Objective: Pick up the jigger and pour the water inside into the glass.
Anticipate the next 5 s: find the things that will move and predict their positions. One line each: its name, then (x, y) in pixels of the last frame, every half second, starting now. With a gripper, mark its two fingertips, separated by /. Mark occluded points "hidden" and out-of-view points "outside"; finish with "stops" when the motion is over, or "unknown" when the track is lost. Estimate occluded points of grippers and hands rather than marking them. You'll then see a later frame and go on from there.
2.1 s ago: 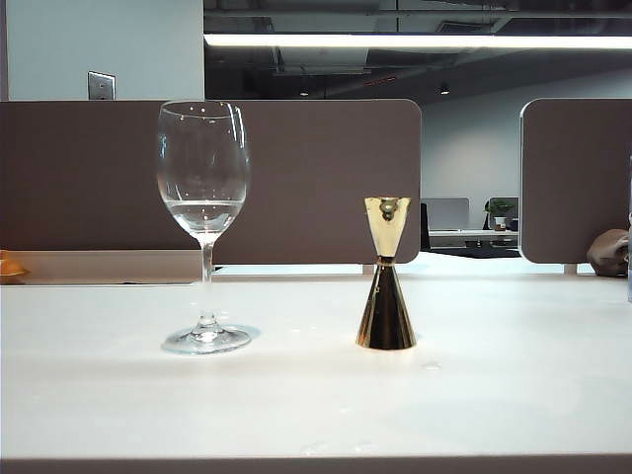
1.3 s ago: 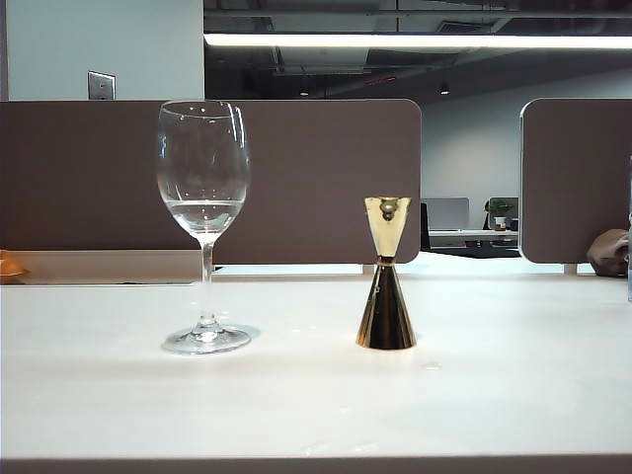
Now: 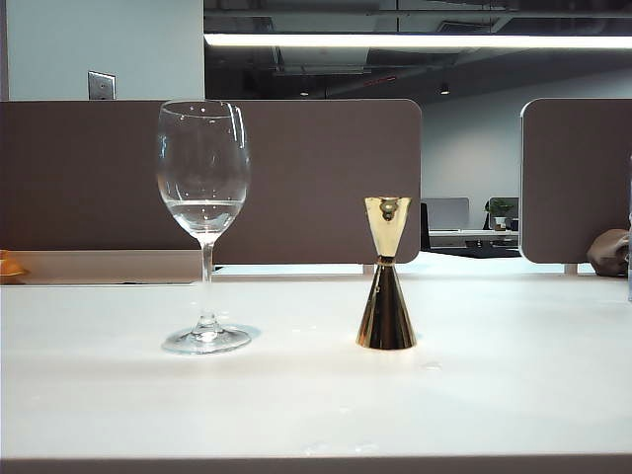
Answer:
gold metal jigger: (386, 274) (386, 274) (386, 274) (386, 274) (386, 274) (386, 274) (384, 274) (382, 274) (382, 271) (382, 255) (378, 222)
robot's left gripper: outside outside outside outside outside (9, 79)/(9, 79) (9, 79)/(9, 79) (7, 85)/(7, 85) (6, 87)/(6, 87) (4, 93)/(4, 93) (3, 96)/(3, 96)
robot's right gripper: outside outside (573, 91)/(574, 92) (449, 200)/(455, 201) (410, 238)/(427, 240) (388, 250)/(409, 251) (372, 256)/(395, 257) (361, 255)/(385, 256) (356, 262)/(379, 261) (366, 261)/(375, 261) (362, 223)/(370, 223)

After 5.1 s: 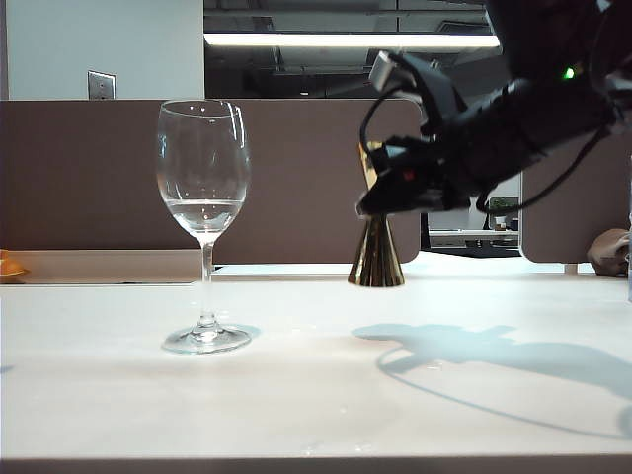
gold metal jigger: (377, 214) (368, 137) (342, 90) (330, 98) (327, 112) (304, 115) (277, 125) (276, 129) (280, 138) (283, 128) (275, 123)
robot's right gripper: (363, 209)/(371, 209) (348, 121)/(355, 122) (323, 69)/(330, 70) (309, 110)/(316, 111) (315, 114)/(323, 113) (291, 109)/(298, 109) (260, 127)/(267, 126) (261, 127)/(268, 124) (267, 151)/(272, 148) (269, 124)/(273, 120) (257, 130)/(260, 124)

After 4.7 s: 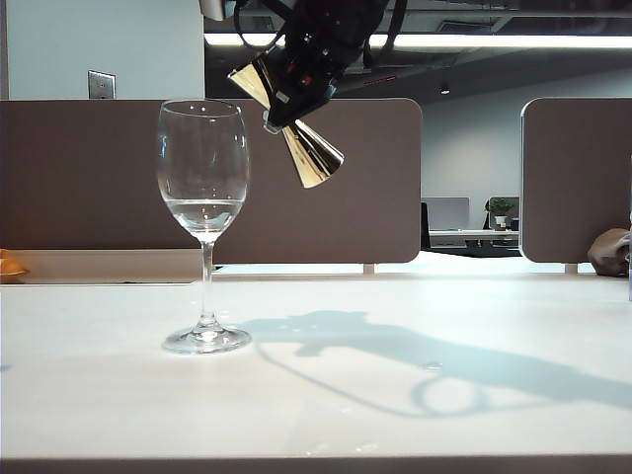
gold metal jigger: (283, 119) (271, 125) (276, 123) (272, 87) (261, 77) (255, 65) (252, 57) (261, 54) (306, 47) (383, 35) (437, 42)
robot's left gripper: outside (3, 97)/(3, 97) outside outside outside outside outside outside outside (2, 92)/(2, 92) outside
robot's right gripper: (270, 125)/(273, 120) (257, 130)/(260, 124) (266, 133)/(268, 126) (263, 94)/(263, 87) (255, 90)/(254, 80) (248, 81)/(245, 71) (246, 71)/(244, 60) (252, 72)/(252, 62) (287, 45)/(295, 41) (363, 27)/(371, 25) (431, 19)/(442, 18)

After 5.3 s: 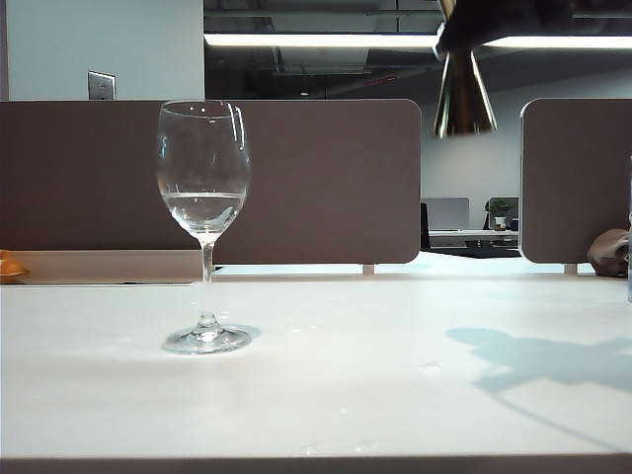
gold metal jigger: (461, 53) (483, 149) (471, 224) (456, 269) (452, 274) stops
robot's right gripper: (442, 53)/(453, 52) (470, 149)/(481, 149) (450, 213)/(461, 212) (438, 250)/(449, 249) (434, 264)/(446, 262) (416, 244)/(464, 240) (473, 156)/(509, 155) (600, 61)/(602, 61) outside outside outside

